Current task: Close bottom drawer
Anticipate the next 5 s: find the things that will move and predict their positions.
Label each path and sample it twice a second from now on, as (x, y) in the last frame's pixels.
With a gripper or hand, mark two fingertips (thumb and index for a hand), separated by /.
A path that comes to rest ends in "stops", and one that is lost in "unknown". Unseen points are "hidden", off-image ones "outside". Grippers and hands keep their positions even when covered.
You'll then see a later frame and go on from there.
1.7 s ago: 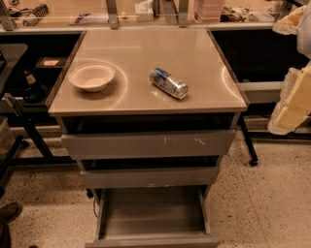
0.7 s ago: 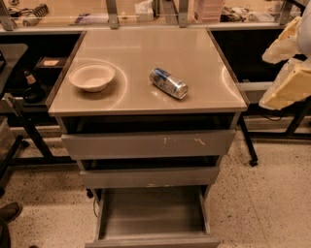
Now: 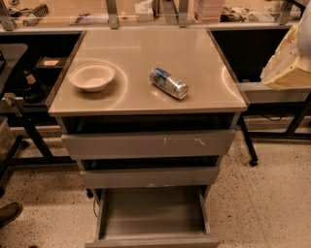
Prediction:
robot gripper with yellow fingers: (262, 75)/(264, 84) (263, 79)/(266, 88) (265, 104)/(267, 113) (257, 157)/(258, 166) (249, 193)/(250, 202) (242, 212)/(243, 221) (234, 216)/(234, 223) (220, 220)/(219, 227) (214, 221)/(212, 228) (207, 236)/(205, 242) (203, 243)/(201, 246)
human hand: outside outside outside (6, 239)/(14, 244) outside outside (8, 232)/(18, 238) (4, 235)/(21, 237) outside (2, 239)/(13, 242) outside

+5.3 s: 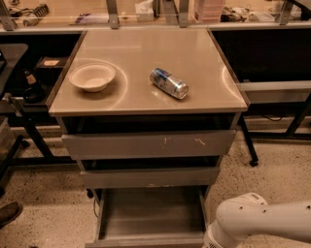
gray drawer: (153, 220) (153, 220) (153, 220) (153, 220) (153, 220) (153, 220) (153, 220) (153, 220) (153, 220) (152, 218) (152, 212)
robot gripper with yellow fingers: (201, 246)/(200, 246) (201, 246)/(200, 246) (200, 246)/(199, 246) outside outside outside (197, 246)/(196, 246) (196, 246)/(195, 246) (194, 245)/(193, 246) (190, 242)/(190, 245) (187, 234)/(187, 238)

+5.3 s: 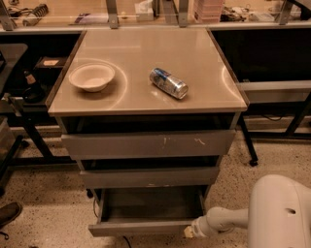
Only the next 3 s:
gray drawer: (152, 209) (152, 201) (152, 197) (152, 194) (152, 191) stops
robot gripper with yellow fingers: (185, 230)/(185, 234) (180, 221)/(180, 225) (178, 215)/(178, 219) (176, 209)/(177, 213) (175, 203)/(175, 207) (175, 202)/(175, 206) (178, 206)/(179, 210)
human hand: outside outside (0, 188)/(4, 190) (2, 178)/(8, 182) (4, 169)/(12, 174) outside outside

